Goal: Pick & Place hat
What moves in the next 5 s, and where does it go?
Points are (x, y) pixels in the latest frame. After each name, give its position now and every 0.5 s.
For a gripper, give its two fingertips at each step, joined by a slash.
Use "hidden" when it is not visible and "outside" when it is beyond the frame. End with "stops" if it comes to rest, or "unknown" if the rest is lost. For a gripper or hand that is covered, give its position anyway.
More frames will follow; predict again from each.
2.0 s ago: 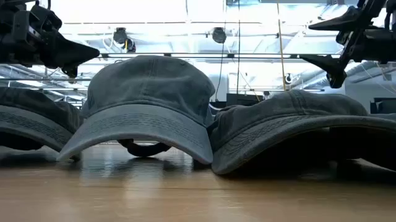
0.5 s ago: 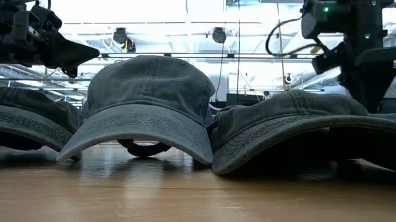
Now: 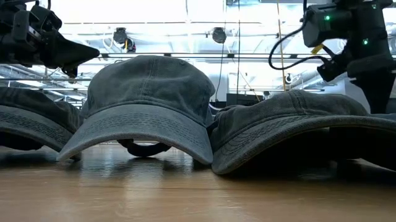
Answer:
blue-gray baseball cap: (389, 133) (389, 133) (389, 133) (389, 133) (386, 117) (349, 97) (305, 76) (260, 55) (235, 33) (236, 47) (238, 82)
robot's right gripper: (383, 118)/(385, 114) (391, 125)/outside outside outside (384, 99)/(384, 99) (340, 71)/(340, 71) (296, 25)/(296, 25) (264, 22)/(264, 22) outside (234, 22)/(234, 22) (230, 55)/(230, 55)

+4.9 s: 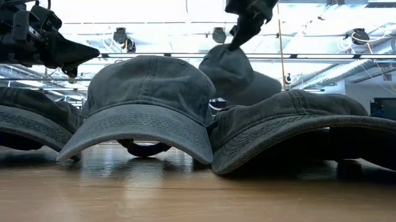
blue-gray baseball cap: (238, 79) (240, 93) (236, 103) (233, 114) (231, 122) stops
robot's right gripper: (230, 51)/(230, 51) (231, 67)/(231, 67) (235, 86)/(235, 86) (224, 97)/(224, 97) (224, 111)/(224, 110) (224, 81)/(225, 76) (258, 101)/(258, 101) (263, 127)/(263, 127) (248, 91)/(248, 91) (231, 44)/(231, 44) (234, 22)/(234, 22)

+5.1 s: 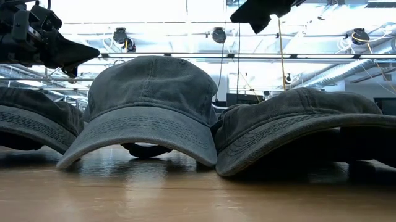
gray baseball cap: (146, 110) (146, 110) (146, 110) (146, 110) (146, 110) (146, 110) (146, 110) (147, 111) (149, 107) (152, 76) (163, 24)
robot's left gripper: (99, 53)/(98, 52) (99, 53)/(98, 52) (99, 53)/(98, 52) (99, 36)/(98, 34) (97, 56)/(95, 53) (104, 18)/(100, 11) (141, 50)/(129, 32) (152, 74)/(145, 67) (145, 105)/(137, 100) (136, 61)/(136, 61) outside
robot's right gripper: (232, 17)/(232, 17) outside outside outside outside outside outside outside outside outside outside/(236, 6)

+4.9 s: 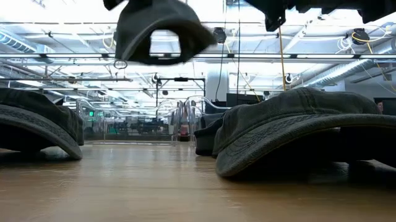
gray baseball cap: (161, 30) (173, 1) (181, 4) (185, 1) (192, 4) (192, 4) (191, 28) (235, 73) (235, 75) (236, 96) (235, 101)
robot's left gripper: (152, 3)/(152, 3) outside outside outside outside outside outside outside outside outside outside
robot's right gripper: outside outside/(229, 7) outside/(224, 8) outside/(223, 16) outside/(221, 5) outside (228, 17)/(228, 17) (261, 49)/(261, 49) (261, 51)/(261, 51) (257, 77)/(257, 77) (254, 94)/(254, 94)

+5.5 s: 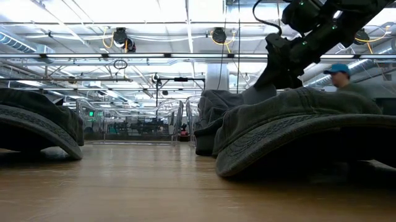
robot's right gripper: (255, 86)/(258, 90) (258, 65)/(266, 73) (255, 53)/(258, 55) (257, 103)/(257, 103) (254, 89)/(254, 89) (265, 121)/(265, 121) (245, 89)/(245, 89) (243, 122)/(243, 122) (239, 83)/(239, 83) (237, 21)/(237, 23) (268, 4)/(268, 5)

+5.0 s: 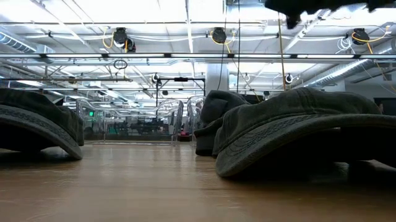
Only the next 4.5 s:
gray baseball cap: (26, 122) (26, 122) (26, 122) (26, 122) (26, 122) (31, 115) (41, 102) (50, 90) (70, 100) (97, 125)
robot's left gripper: outside (107, 6)/outside outside outside outside outside outside outside outside outside
robot's right gripper: (268, 4)/(268, 5) (300, 28)/(299, 29) (303, 30)/(303, 30) (302, 35)/(302, 35) (303, 36)/(302, 37) (304, 33)/(303, 34) (304, 33)/(303, 34) (304, 34)/(303, 34) (301, 41)/(301, 42) (297, 26)/(296, 27)

